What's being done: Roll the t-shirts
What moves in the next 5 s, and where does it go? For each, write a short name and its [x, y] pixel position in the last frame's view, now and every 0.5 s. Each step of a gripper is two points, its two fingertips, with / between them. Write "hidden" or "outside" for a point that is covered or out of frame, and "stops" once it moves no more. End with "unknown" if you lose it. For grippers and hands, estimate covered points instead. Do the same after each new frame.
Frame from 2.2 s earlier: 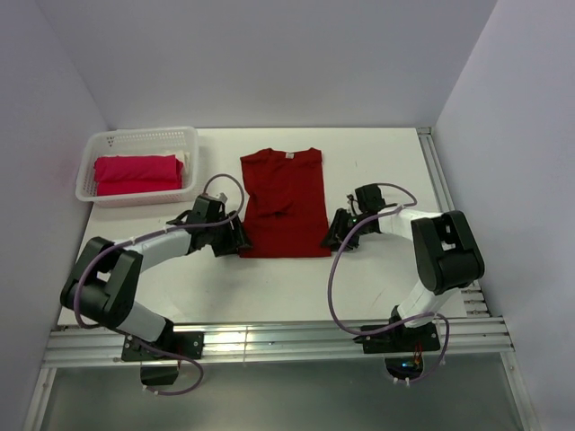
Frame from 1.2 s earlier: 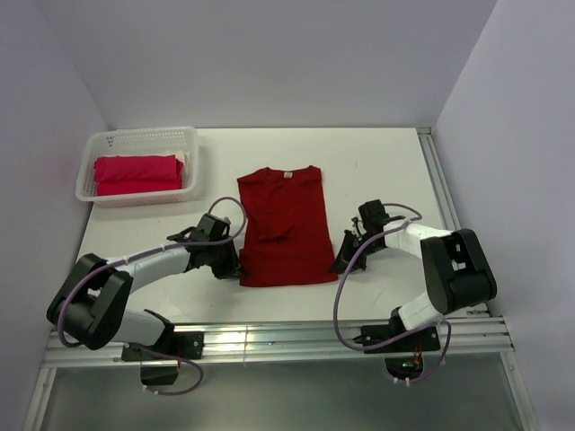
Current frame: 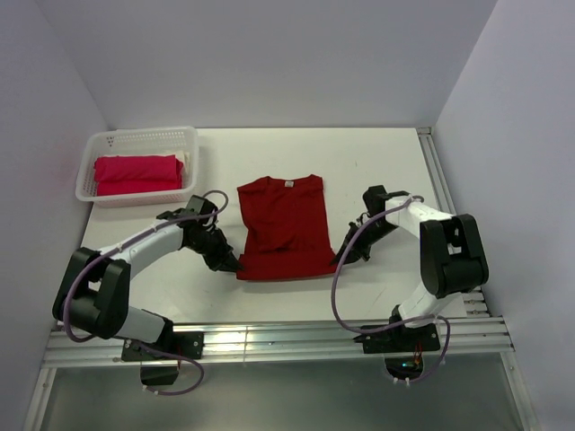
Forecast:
dark red t-shirt: [286, 229] [285, 224] [286, 219] [287, 216] stops
robot's left gripper: [243, 270]/[243, 270] [244, 258]/[244, 258] [245, 245]/[245, 245] [242, 241]/[251, 228] [239, 230]/[250, 214] [243, 228]/[258, 218] [252, 254]/[264, 249] [260, 236]/[269, 233] [249, 229]/[257, 225] [245, 221]/[254, 217] [276, 224]/[284, 221]
robot's right gripper: [332, 266]/[332, 266] [329, 253]/[329, 253] [330, 244]/[330, 244] [328, 223]/[331, 230] [332, 209]/[337, 219] [326, 213]/[331, 218] [316, 243]/[316, 243] [308, 229]/[308, 229] [314, 225]/[314, 225] [319, 222]/[319, 222] [287, 228]/[287, 228]

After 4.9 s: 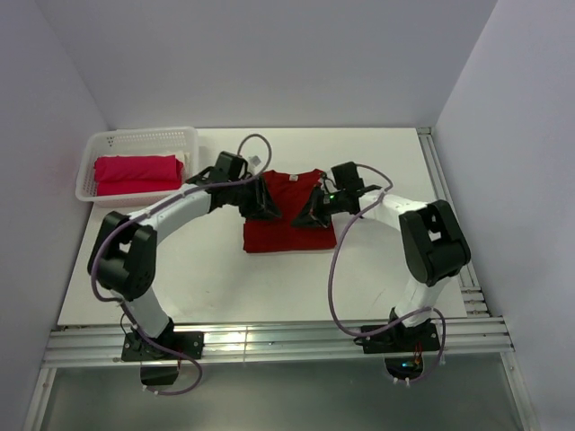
dark red t-shirt: [288, 212] [288, 212] [286, 212] [284, 212] [284, 212] [284, 212] [284, 212] [286, 214] [286, 219] [285, 225] [284, 231]
robot's left gripper: [272, 218]/[280, 215] [274, 241]/[280, 237] [267, 238]/[274, 234] [254, 223]/[269, 215] [221, 247]/[241, 232] [222, 259]/[240, 245] [230, 251]/[244, 237] [247, 243]/[253, 238] [248, 257]/[250, 256] [245, 264]/[247, 263] [236, 268]/[252, 258]
robot's right gripper: [292, 224]/[292, 224] [293, 240]/[293, 240] [323, 236]/[323, 236] [326, 234]/[335, 244] [316, 245]/[326, 257] [316, 247]/[316, 247] [317, 248]/[317, 248] [318, 250]/[318, 250] [320, 261]/[327, 269] [320, 262]/[322, 265] [323, 265]/[323, 265]

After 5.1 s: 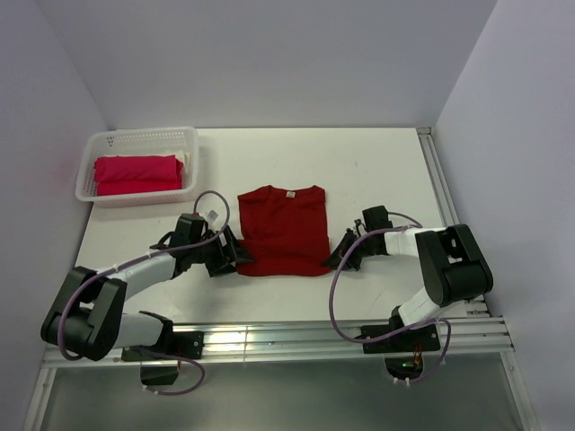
robot's left gripper: [235, 269]/[251, 259] [249, 263]/[249, 263] [244, 276]/[244, 276] [244, 277]/[244, 277] [243, 275]/[243, 275] [243, 259]/[243, 259] [238, 256]/[238, 256] [238, 255]/[238, 255] stops
robot's right gripper: [323, 266]/[323, 266] [323, 266]/[323, 266] [326, 273]/[326, 273] [326, 276]/[326, 276] [325, 271]/[325, 271] [325, 264]/[328, 269] [329, 252]/[341, 259] [269, 277]/[291, 258] [263, 281]/[275, 256] [263, 281]/[271, 259] [266, 267]/[273, 250]

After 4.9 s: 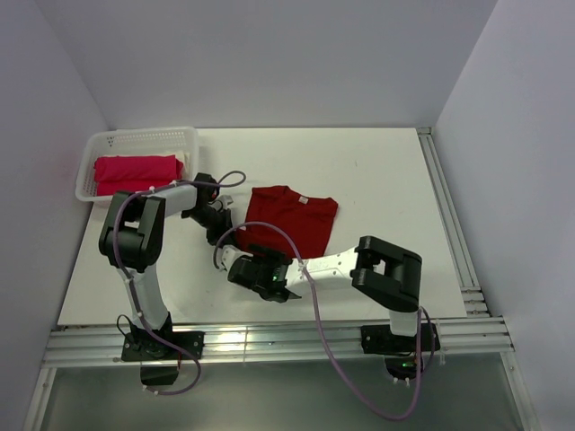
dark red t-shirt: [287, 233] [288, 233] [281, 243] [281, 241] [284, 235] [272, 241] [265, 245] stops
robot's left gripper: [239, 252]/[239, 252] [237, 248]/[242, 245] [225, 233]/[238, 225] [211, 221]/[225, 211] [214, 240]/[226, 229] [212, 249]/[224, 238] [207, 251]/[218, 241] [208, 253]/[219, 239] [215, 248]/[224, 233] [219, 242]/[228, 229] [223, 240]/[229, 229]
robot's right gripper: [266, 270]/[274, 251] [269, 261]/[269, 261] [260, 274]/[260, 274] [259, 267]/[259, 267] [261, 257]/[261, 257] [242, 256]/[242, 256] [231, 255]/[231, 255] stops

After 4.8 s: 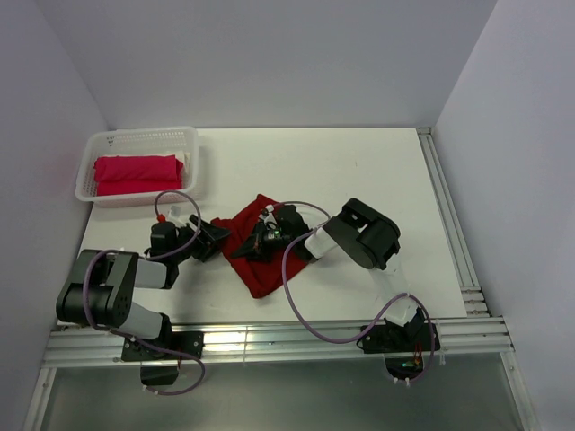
dark red t-shirt: [264, 245] [265, 243] [269, 242] [268, 244] [266, 246] [264, 254] [262, 260] [262, 260] [264, 259] [266, 257] [270, 252]
robot's left gripper: [222, 244]/[230, 231] [228, 233]/[229, 231] [224, 231]/[226, 229] [223, 230]/[225, 229] [222, 232]/[224, 230] [216, 240]/[228, 231] [209, 240]/[226, 227] [206, 257]/[221, 244] [214, 254]/[225, 241] [220, 241]/[225, 236] [221, 239]/[226, 235]
robot's right gripper: [232, 257]/[232, 257] [232, 257]/[232, 257] [230, 254]/[239, 260] [238, 275]/[246, 275] [247, 281]/[247, 281] [249, 294]/[250, 294] [248, 294]/[248, 294] [249, 293]/[249, 293] [250, 295]/[250, 295] [252, 292]/[256, 292] [260, 293]/[267, 292]

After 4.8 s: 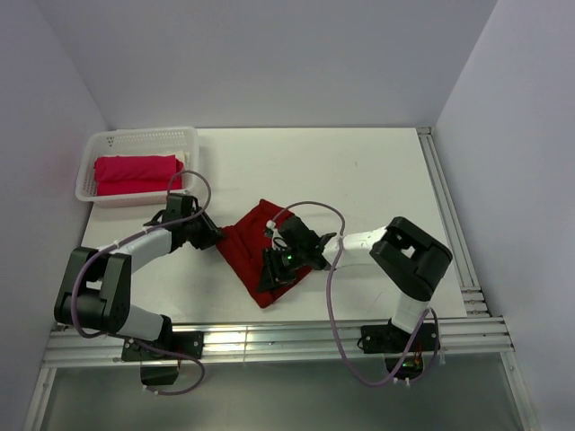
dark red t-shirt: [269, 253] [271, 249] [273, 244] [273, 244] [274, 245] [275, 246] [277, 247] [279, 244] [282, 237] [279, 235] [276, 235]
robot's left gripper: [219, 240]/[224, 236] [223, 238]/[228, 234] [224, 232]/[229, 228] [225, 231]/[230, 228] [228, 233]/[233, 230] [229, 234]/[234, 232] [231, 236]/[236, 233] [232, 235]/[237, 233] [231, 237]/[241, 232] [217, 227]/[234, 213] [214, 235]/[231, 221]
robot's right gripper: [258, 291]/[264, 291] [266, 292]/[274, 289] [274, 294]/[295, 285] [250, 267]/[273, 251] [233, 287]/[251, 265] [234, 274]/[249, 254] [245, 272]/[255, 256] [252, 264]/[259, 254] [267, 250]/[267, 250] [257, 255]/[258, 254] [252, 252]/[253, 252]

